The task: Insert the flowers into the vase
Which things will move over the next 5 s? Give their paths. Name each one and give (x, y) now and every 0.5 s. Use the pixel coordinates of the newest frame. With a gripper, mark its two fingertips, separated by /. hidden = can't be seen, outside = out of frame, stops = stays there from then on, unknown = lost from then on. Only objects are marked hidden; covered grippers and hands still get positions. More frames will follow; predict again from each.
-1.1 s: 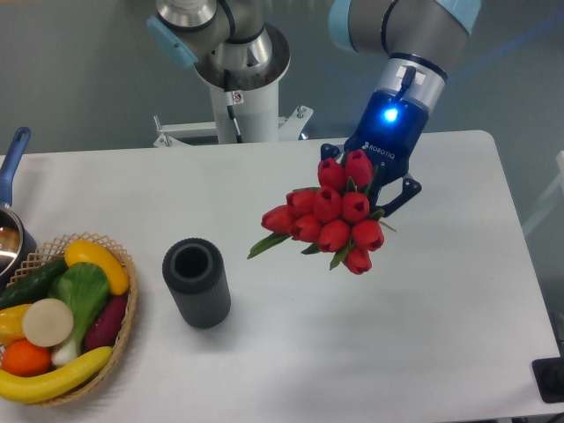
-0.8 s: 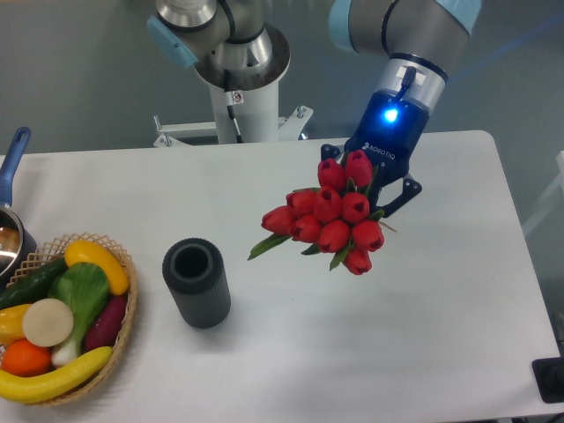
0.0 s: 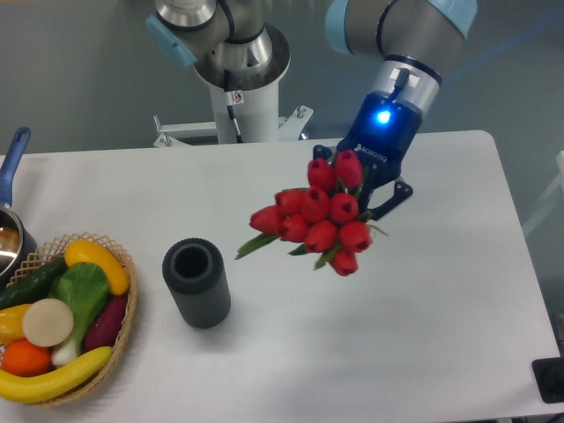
red tulip bouquet: (318, 214) (247, 197) (170, 171) (131, 160) (135, 186) (140, 212) (151, 239) (155, 243) (159, 242) (173, 243) (186, 244)
gripper: (345, 241)/(324, 231) (277, 238)/(258, 223) (181, 216)/(167, 198) (132, 195)/(120, 176) (126, 205)/(115, 186) (144, 240)/(131, 218) (162, 266)/(149, 245) (163, 267)/(151, 246) (163, 267)/(149, 245) (182, 279)/(153, 230) (209, 285)/(177, 241)

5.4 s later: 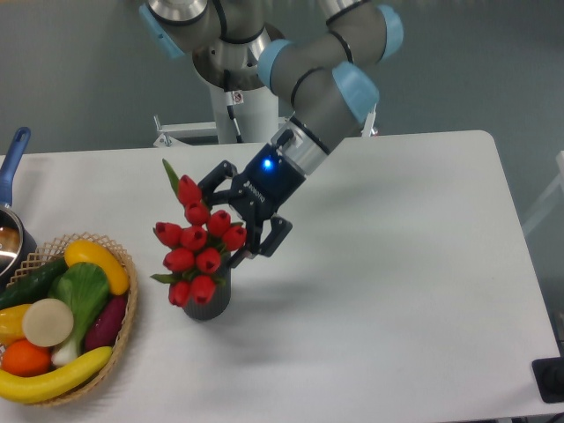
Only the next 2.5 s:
red tulip bouquet: (198, 245) (196, 234) (179, 245) stops
gripper: (230, 263)/(195, 223) (229, 249)/(194, 212) (226, 258)/(192, 220) (274, 258)/(236, 226) (420, 225)/(366, 208) (482, 163)/(431, 142)

